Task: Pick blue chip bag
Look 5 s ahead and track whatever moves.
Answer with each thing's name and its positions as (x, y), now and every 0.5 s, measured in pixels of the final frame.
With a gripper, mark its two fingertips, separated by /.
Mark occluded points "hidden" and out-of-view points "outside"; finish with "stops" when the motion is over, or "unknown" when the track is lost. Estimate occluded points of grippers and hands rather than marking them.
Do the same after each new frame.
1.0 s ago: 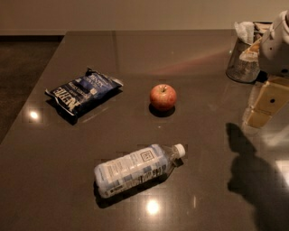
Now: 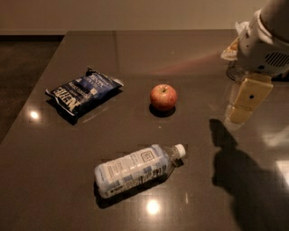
blue chip bag: (84, 92) (84, 92) (84, 92) (84, 92) (84, 92) (84, 92) (84, 92) (83, 92) (83, 90) (85, 83) (83, 69)
robot gripper: (232, 127)/(223, 56) (199, 116)/(189, 51) (166, 106)/(156, 46) (140, 103)/(134, 47) (115, 99)/(112, 48) (96, 99)/(95, 51) (90, 105)/(89, 60) (87, 99)/(86, 76) (87, 94)/(86, 84) (90, 85)/(89, 76) (89, 71)/(89, 62)

